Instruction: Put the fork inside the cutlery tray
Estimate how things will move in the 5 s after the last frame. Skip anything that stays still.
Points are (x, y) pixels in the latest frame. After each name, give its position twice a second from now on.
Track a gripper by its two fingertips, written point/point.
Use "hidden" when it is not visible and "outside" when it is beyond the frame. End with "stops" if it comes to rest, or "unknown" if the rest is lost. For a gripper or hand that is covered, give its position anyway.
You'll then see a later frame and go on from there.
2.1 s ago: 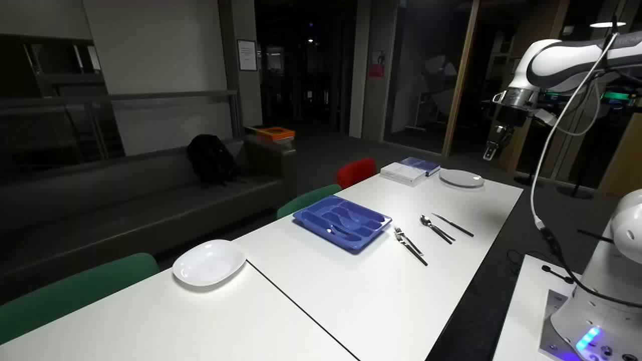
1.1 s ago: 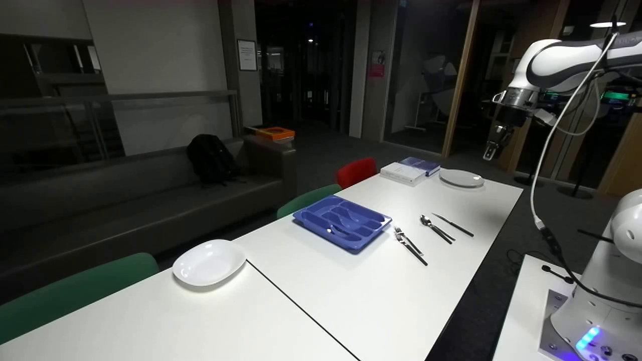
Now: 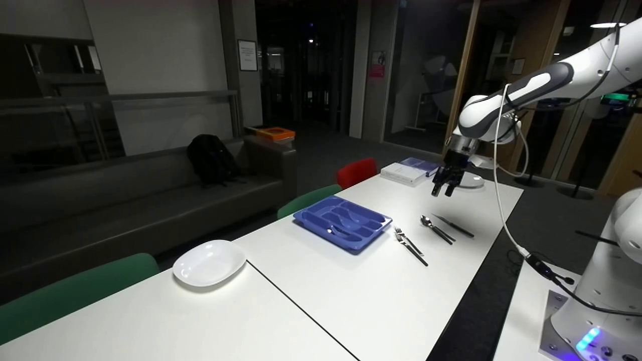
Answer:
gripper: (447, 195)/(434, 195) (447, 196)/(434, 197) (439, 208)/(424, 210) (430, 229)/(415, 233) (423, 232)/(408, 237) (423, 237)/(408, 242) (418, 236)/(401, 240) (415, 243)/(397, 246) (411, 245)/(394, 249) stops

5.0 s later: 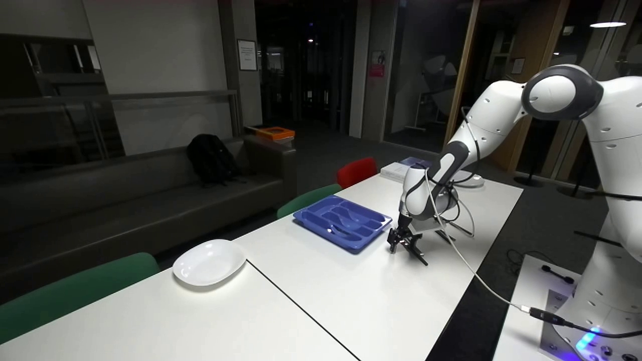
metal fork: (411, 250) (408, 250) (404, 250) (407, 245) (415, 238) (418, 231) (414, 222) (411, 214) (400, 203) (386, 197) (377, 197)
gripper: (410, 247)/(393, 251) (402, 248)/(394, 250) (400, 249)/(396, 250) (406, 251)/(402, 253) (418, 244)/(414, 246) (420, 222)/(417, 224) (419, 216)/(416, 219) (417, 216)/(414, 219) (398, 203)/(395, 206) (385, 196)/(383, 199) (376, 197)/(374, 200)

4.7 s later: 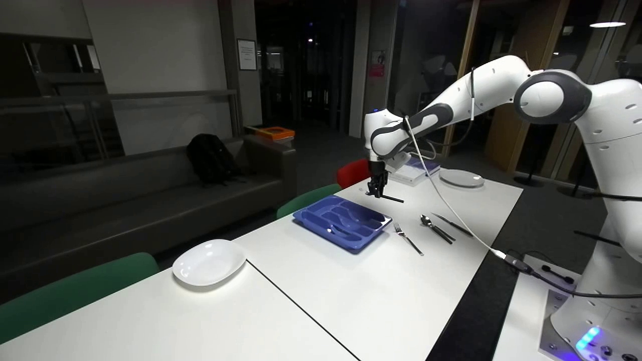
metal fork: (381, 196) (374, 199) (370, 199) (368, 199) (366, 199) (365, 199) (365, 202) (364, 205) stops
gripper: (381, 196)/(378, 198) (373, 199)/(370, 201) (370, 197)/(368, 199) (368, 197)/(366, 199) (365, 199)/(362, 201) (364, 199)/(361, 200) (364, 202)/(362, 204) (363, 204)/(361, 206) stops

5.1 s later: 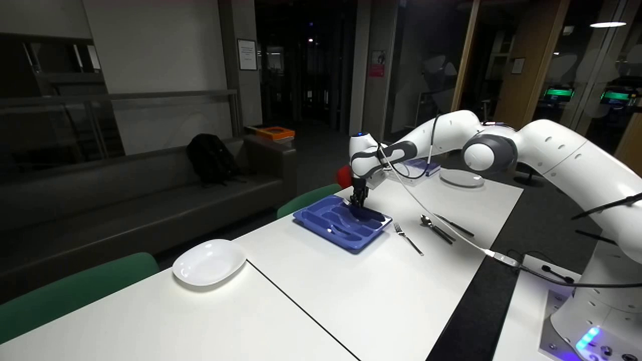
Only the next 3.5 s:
gripper: (361, 207)/(359, 209) (361, 209)/(359, 211) (360, 209)/(358, 211) (361, 209)/(358, 211) (362, 208)/(357, 212) (363, 202)/(354, 211) (358, 190)/(349, 199) (366, 185)/(354, 194)

